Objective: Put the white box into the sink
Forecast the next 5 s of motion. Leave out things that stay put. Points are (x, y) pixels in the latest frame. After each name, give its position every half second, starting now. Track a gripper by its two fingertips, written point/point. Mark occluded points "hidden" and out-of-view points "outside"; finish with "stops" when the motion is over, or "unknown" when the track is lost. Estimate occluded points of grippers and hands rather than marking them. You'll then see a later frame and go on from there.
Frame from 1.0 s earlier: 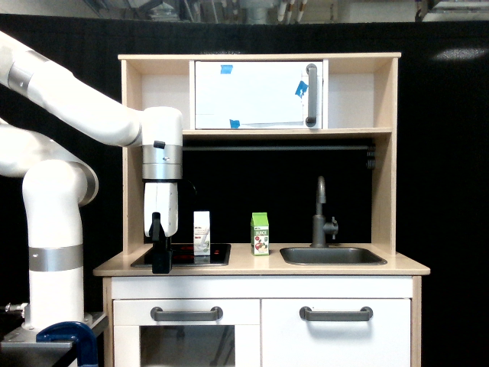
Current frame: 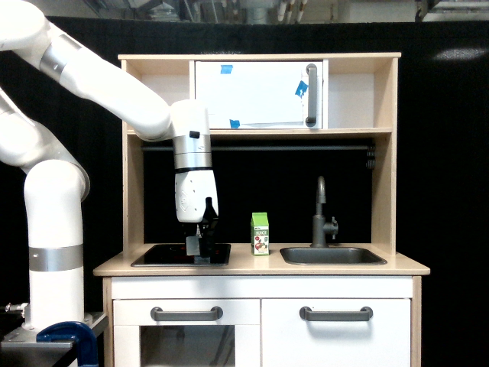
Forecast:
gripper: (190, 251)/(210, 254) (185, 251)/(221, 249) (179, 243)/(218, 243) (177, 235)/(217, 236) (178, 228)/(218, 230) (180, 224)/(219, 225) (181, 221)/(218, 223) (185, 222)/(222, 223) (184, 225)/(220, 226) (185, 227)/(220, 229) (197, 232)/(206, 232)

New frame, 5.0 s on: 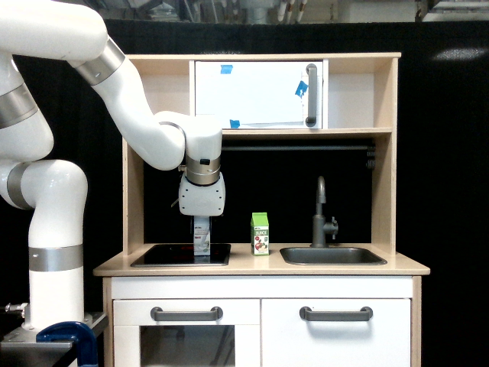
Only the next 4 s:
white milk carton: (202, 233) (201, 234) (235, 227) (284, 226) (313, 221) (335, 258) hidden hidden hidden
gripper: (197, 232)/(206, 232) (204, 232)/(204, 232) (234, 228)/(234, 228) (281, 223)/(281, 223) (311, 221)/(311, 221) (304, 219)/(331, 220) (268, 215)/(304, 217) (229, 209)/(268, 211) (215, 204)/(255, 206)

